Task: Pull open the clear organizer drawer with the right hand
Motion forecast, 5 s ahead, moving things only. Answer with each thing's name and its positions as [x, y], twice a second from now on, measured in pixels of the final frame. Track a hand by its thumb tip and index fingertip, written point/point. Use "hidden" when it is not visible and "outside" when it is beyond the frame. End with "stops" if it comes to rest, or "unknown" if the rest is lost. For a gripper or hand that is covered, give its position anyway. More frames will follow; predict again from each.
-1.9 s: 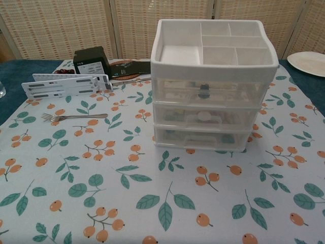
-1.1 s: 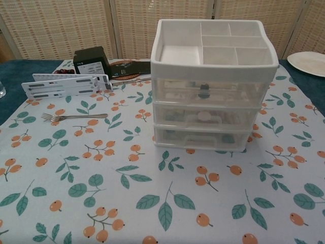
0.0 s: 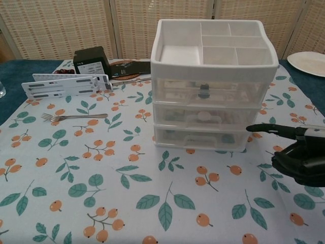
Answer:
clear plastic drawer: [204, 115] [204, 115] [204, 115] [204, 115] [202, 115] [202, 120] [202, 123] stops
round white cap: [204, 116] [204, 116] [204, 116] [203, 116] [201, 116] [201, 124] [201, 127] stops
right robot hand: [275, 155]/[247, 129] [235, 149]/[215, 127] [207, 144]/[191, 126] [201, 142]/[186, 125] [199, 142]/[182, 127] [200, 148]/[181, 134] [204, 153]/[183, 138] [214, 160]/[192, 140] [234, 163]/[206, 140] [260, 143]/[227, 115] [264, 138]/[232, 112]

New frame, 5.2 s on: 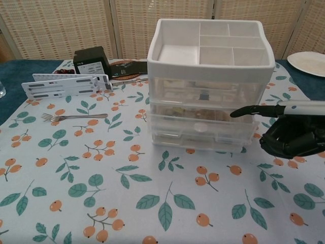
clear plastic drawer: [202, 123] [202, 125] [202, 132] [202, 138] [202, 141] [203, 144] stops
small white cylinder: hidden hidden [193, 116] [198, 128] [196, 132] [197, 135] stops
round white cap: [201, 127] [201, 129] [200, 141] [199, 151] [199, 158] [201, 161] stops
right robot hand: [262, 139]/[231, 115] [258, 144]/[227, 128] [261, 154]/[227, 143] [266, 166]/[230, 154] [270, 173]/[231, 158] [276, 175]/[236, 160] [282, 168]/[241, 150] [276, 137]/[233, 113] [238, 112]/[204, 110] [214, 129]/[184, 127] [214, 131]/[193, 138]

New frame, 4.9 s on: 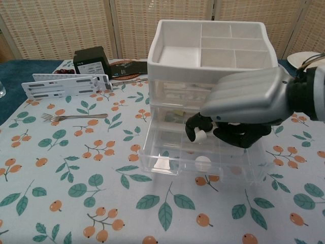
small white cylinder: [199, 137] [199, 137] [199, 137] [199, 137] [200, 137] [208, 144] [230, 169] stops
right robot hand: [214, 132]/[192, 140] [210, 128]/[194, 132] [198, 124]/[184, 127] [196, 112]/[180, 120] [199, 125]/[193, 132] [211, 125]/[197, 134] [215, 115]/[197, 125] [213, 115]/[191, 119] [221, 153]/[186, 121] [223, 157]/[184, 129] [226, 157]/[185, 138]

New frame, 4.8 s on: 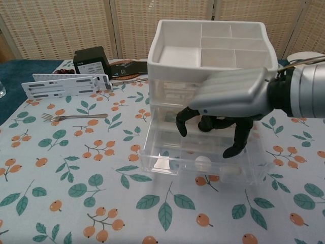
round white cap: [203, 163] [203, 163] [203, 163] [203, 163] [200, 163] [192, 163] [189, 161] stops
right robot hand: [224, 156]/[184, 135] [229, 160]/[187, 142] [226, 163]/[184, 148] [222, 163]/[182, 148] [212, 162]/[173, 148] [202, 160]/[165, 143] [208, 152]/[171, 133] [221, 153]/[180, 134] [229, 159]/[185, 143] [237, 162]/[192, 148] [240, 165]/[195, 151]

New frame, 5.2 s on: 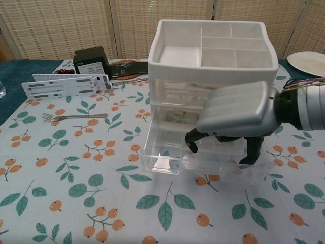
small white cylinder: [233, 167] [226, 165] [223, 164] [222, 164] [222, 164] [222, 164] [220, 163] [216, 157] [223, 137] [275, 119] [296, 143]
right robot hand: [240, 166]/[195, 151] [233, 166]/[188, 150] [232, 164]/[188, 149] [233, 170]/[191, 154] [232, 169]/[202, 157] [230, 170]/[210, 159] [227, 169]/[213, 159] [223, 163]/[211, 154] [230, 143]/[218, 133] [281, 128]/[270, 114] [302, 152]/[293, 137]

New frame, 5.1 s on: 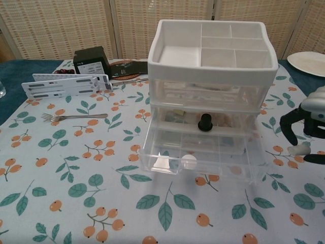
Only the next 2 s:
small white cylinder: [299, 150] [278, 159] [285, 168] [300, 177] [300, 177]
right robot hand: [305, 159]/[296, 144] [283, 165]/[275, 152] [288, 156]/[274, 142] [297, 138]/[276, 122] outside

